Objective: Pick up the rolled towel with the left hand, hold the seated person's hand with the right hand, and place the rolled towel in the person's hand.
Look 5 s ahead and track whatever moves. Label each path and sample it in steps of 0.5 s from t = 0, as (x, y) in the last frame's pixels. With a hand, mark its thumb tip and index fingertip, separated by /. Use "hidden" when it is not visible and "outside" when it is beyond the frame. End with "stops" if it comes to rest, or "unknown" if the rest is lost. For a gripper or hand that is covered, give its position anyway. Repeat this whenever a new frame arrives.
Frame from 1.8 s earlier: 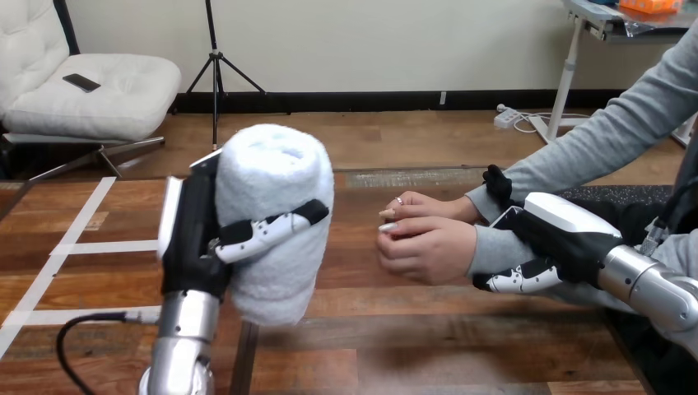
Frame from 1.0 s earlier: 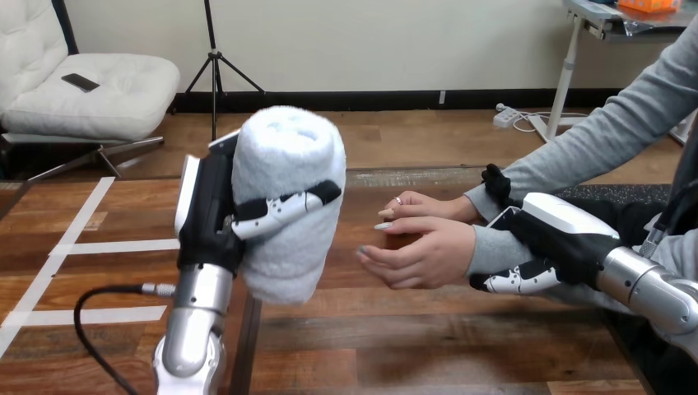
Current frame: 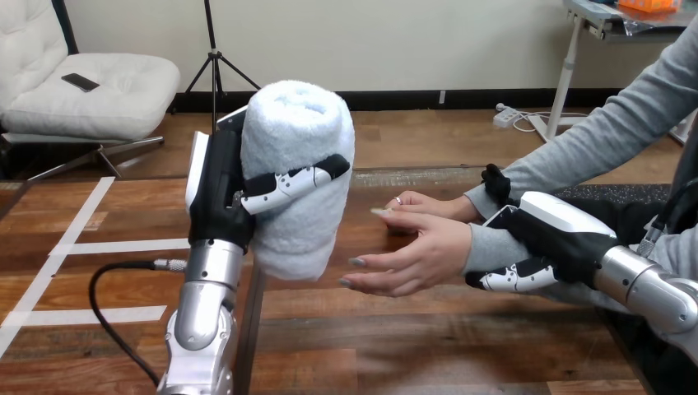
white rolled towel: (298, 180) (310, 180) (323, 179) (335, 179) (343, 182) stops
left robot hand: (348, 163)/(310, 134) (360, 160)/(321, 133) (371, 157)/(333, 132) (383, 156)/(345, 131) (391, 159)/(353, 134) stops
right robot hand: (467, 279)/(473, 238) (462, 278)/(470, 236) (457, 276)/(466, 235) (452, 274)/(462, 233) (441, 272)/(453, 230) (434, 273)/(448, 231) (430, 274)/(445, 232) (426, 275)/(442, 232) stops
human hand on the left: (372, 211)/(350, 261) (373, 206)/(348, 254) (375, 202)/(345, 248) (377, 199)/(345, 242) (381, 203)/(346, 243) (378, 205)/(334, 245) (378, 206)/(331, 244) stops
human hand on the right: (380, 214)/(386, 207) (380, 213)/(386, 207) (381, 213)/(387, 207) (383, 210)/(387, 207) (390, 201)/(387, 208) stops

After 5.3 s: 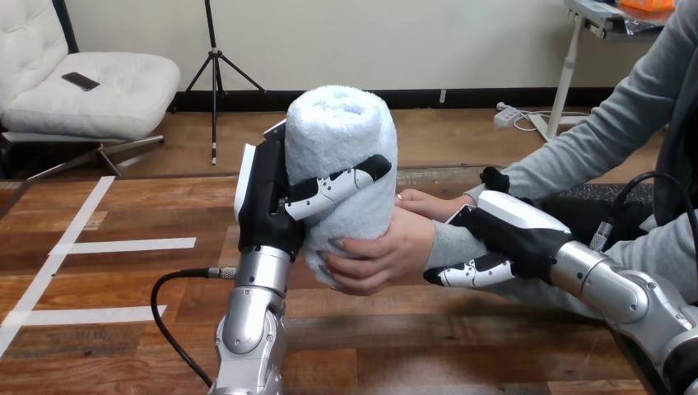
white rolled towel: (341, 185) (344, 185) (347, 185) (351, 184) (353, 181) (352, 178) (355, 178) (362, 170) (366, 169) (369, 171) (373, 175)
left robot hand: (389, 163)/(351, 137) (387, 162)/(353, 133) (374, 150)/(349, 118) (347, 132)/(334, 95) (323, 123)/(325, 89) (315, 121)/(322, 87) (315, 121)/(322, 85) (312, 125)/(315, 77) (280, 148)/(289, 86) (244, 179)/(261, 107) (220, 219)/(240, 142)
right robot hand: (425, 275)/(440, 232) (426, 276)/(440, 233) (426, 277)/(441, 234) (426, 276)/(442, 232) (419, 275)/(435, 223) (416, 267)/(427, 215) (416, 260)/(423, 210) (419, 232)/(415, 184) (442, 215)/(425, 159) (467, 218)/(439, 153) (488, 245)/(448, 167)
human hand on the left: (377, 207)/(329, 241) (378, 207)/(330, 239) (380, 207)/(332, 238) (384, 207)/(337, 236) (387, 203)/(338, 234) (386, 201)/(336, 233) (388, 200)/(339, 232) (394, 194)/(344, 225) (398, 194)/(348, 223) (402, 195)/(351, 224) (405, 197)/(354, 225)

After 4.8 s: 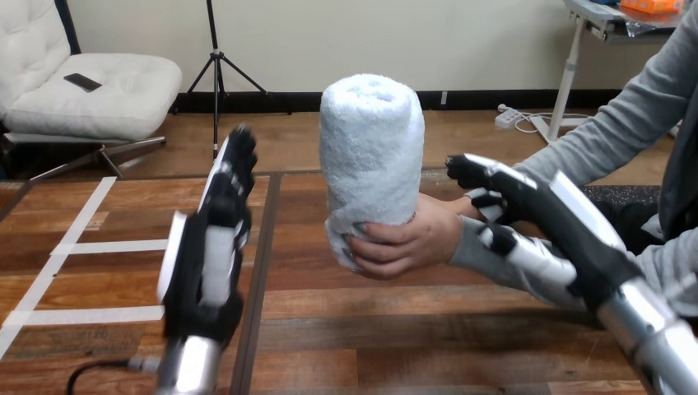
white rolled towel: (371, 173) (376, 177) (379, 183) (387, 192) (391, 200) (392, 206) (390, 210) (388, 211) (386, 215) (384, 224) (382, 224)
left robot hand: (225, 201)/(244, 128) (213, 243)/(235, 159) (205, 266)/(232, 161) (219, 263)/(250, 137) (226, 261)/(259, 133) (222, 257)/(258, 132) (223, 253)/(260, 133) stops
right robot hand: (480, 234)/(446, 164) (508, 258)/(453, 169) (550, 267)/(464, 164) (537, 277)/(456, 174) (532, 282)/(453, 177) (533, 283)/(452, 176) stops
human hand on the left: (404, 196)/(353, 225) (407, 199)/(356, 226) (410, 205)/(361, 231) (416, 214)/(365, 239) (420, 222)/(369, 246) (421, 227)/(369, 251) (420, 230)/(368, 254) (418, 231)/(367, 255) (416, 235)/(366, 260) (413, 243)/(366, 268) (411, 242)/(364, 266)

